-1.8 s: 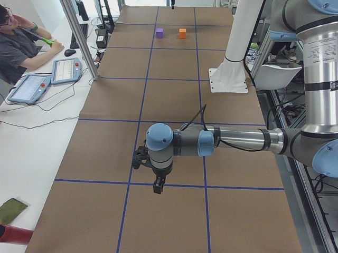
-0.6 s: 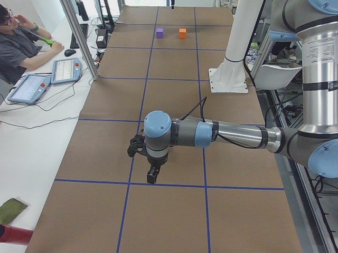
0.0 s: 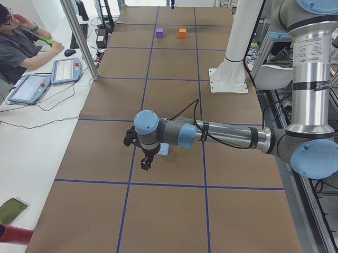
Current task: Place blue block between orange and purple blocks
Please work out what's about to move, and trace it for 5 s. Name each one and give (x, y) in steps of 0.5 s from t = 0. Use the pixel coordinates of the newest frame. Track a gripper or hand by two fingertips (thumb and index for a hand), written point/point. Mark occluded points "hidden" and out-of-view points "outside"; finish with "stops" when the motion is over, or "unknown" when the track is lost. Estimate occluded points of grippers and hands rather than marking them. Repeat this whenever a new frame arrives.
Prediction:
light blue block: (163, 149) (163, 149) (163, 149) (163, 149) (163, 149) (163, 142) (162, 122) (166, 89) (166, 74) stops
robot's left gripper: (149, 167)/(157, 151) (153, 161)/(160, 146) (154, 155)/(159, 141) (157, 152)/(161, 138) (160, 155)/(164, 142) (161, 150)/(163, 142) (161, 129)/(163, 122) (166, 95)/(166, 89) (166, 79)/(166, 75) (165, 81)/(166, 74) (161, 79)/(163, 71)

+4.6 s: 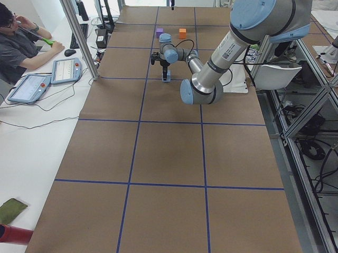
light blue block: (166, 76) (166, 76) (166, 76) (166, 76) (166, 76) (166, 76) (166, 76) (166, 76) (166, 76) (165, 74) (165, 57)
robot's left gripper: (165, 81)/(165, 73) (161, 79)/(163, 71) (152, 99)/(158, 90) (141, 133)/(151, 121) (145, 177)/(154, 160) (152, 191)/(160, 171) (155, 190)/(162, 170) (155, 190)/(162, 170) (156, 190)/(163, 170) (157, 190)/(163, 170) (160, 189)/(165, 168)
robot's right gripper: (172, 11)/(171, 8) (166, 12)/(165, 9) (160, 19)/(159, 17) (160, 33)/(160, 30) (163, 50)/(163, 45) (165, 69)/(165, 62) (166, 75)/(166, 67) (166, 76)/(166, 69) (166, 80)/(166, 73) (165, 78)/(165, 73) (163, 59)/(162, 55)

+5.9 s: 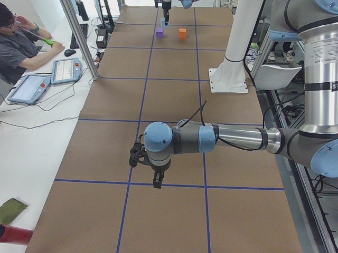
light blue block: (164, 23) (168, 25) (170, 28) (171, 33) stops
green-handled metal rod: (36, 35) (36, 35) (36, 35) (36, 34) (35, 31) (36, 28) (37, 27) stops
hand on the left: (17, 23)/(14, 18) (17, 23)/(14, 18) (17, 22)/(14, 17) (16, 21)/(13, 16) (17, 17)/(14, 12) (19, 14)/(16, 9) (22, 12)/(19, 7) (25, 10)/(21, 5) stops
robot's right gripper: (166, 26)/(165, 23) (169, 28)/(169, 26) (170, 34)/(170, 31) (171, 37)/(171, 33) (171, 33)/(170, 28) (170, 19)/(169, 14) (173, 8)/(172, 4) stops

